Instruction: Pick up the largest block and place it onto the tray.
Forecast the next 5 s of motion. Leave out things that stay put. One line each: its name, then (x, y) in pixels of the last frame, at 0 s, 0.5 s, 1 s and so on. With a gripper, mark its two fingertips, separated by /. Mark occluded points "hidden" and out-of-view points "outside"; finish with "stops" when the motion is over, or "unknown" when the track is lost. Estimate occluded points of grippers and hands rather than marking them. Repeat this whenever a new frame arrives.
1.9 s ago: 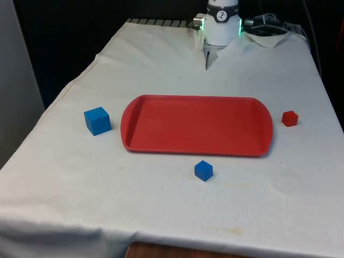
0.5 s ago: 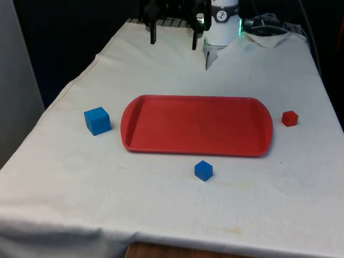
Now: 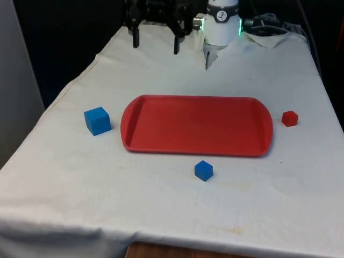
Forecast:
black two-finger gripper: (136, 47)/(176, 54) (117, 54)/(155, 61) (106, 65)/(143, 73) (97, 74)/(130, 84) (89, 85)/(120, 96) (83, 95)/(111, 107) (82, 103)/(108, 116) (83, 108)/(108, 121) (85, 112)/(108, 125) (89, 116)/(106, 129) (89, 115)/(102, 127)

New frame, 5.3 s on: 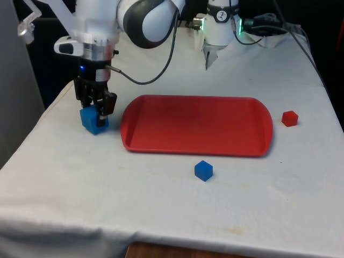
large blue block: (94, 119) (89, 109) (85, 94) (99, 85) (116, 87) (130, 88) (144, 89) (158, 98) (164, 107) (166, 111) (168, 116)
black two-finger gripper: (88, 113)/(101, 126) (83, 104)/(96, 117) (78, 89)/(92, 103) (92, 80)/(107, 94) (108, 82)/(124, 96) (123, 83)/(139, 96) (137, 86)/(154, 98) (150, 95)/(167, 107) (156, 102)/(173, 115) (156, 102)/(177, 115) (156, 103)/(181, 115)

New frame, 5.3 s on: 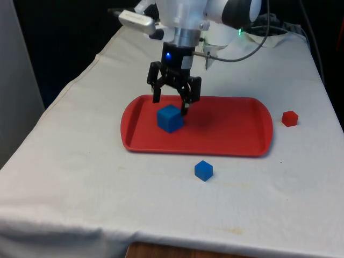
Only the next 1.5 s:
black two-finger gripper: (156, 103)/(183, 115) (155, 92)/(184, 102) (155, 80)/(185, 90) (154, 69)/(187, 77)

